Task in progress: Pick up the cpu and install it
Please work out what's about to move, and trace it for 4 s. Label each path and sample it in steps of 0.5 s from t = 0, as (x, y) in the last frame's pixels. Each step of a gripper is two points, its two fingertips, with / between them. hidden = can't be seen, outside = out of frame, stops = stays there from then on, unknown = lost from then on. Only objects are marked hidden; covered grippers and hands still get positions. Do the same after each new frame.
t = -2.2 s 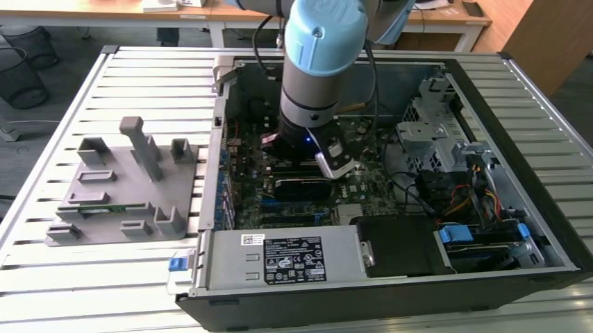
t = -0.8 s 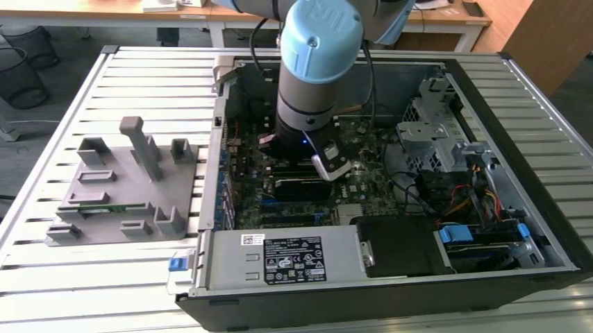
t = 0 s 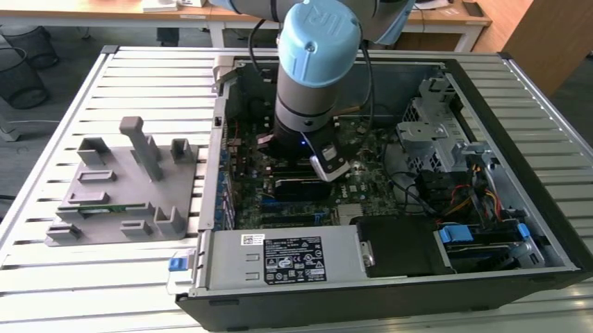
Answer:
gripper: (290, 165)/(290, 165) (290, 164)/(289, 165) (289, 164)/(289, 164) (289, 163)/(288, 163) (289, 163)/(288, 163) (288, 162)/(288, 162) (289, 159)/(288, 159) (289, 156)/(288, 156) (289, 153)/(289, 153)

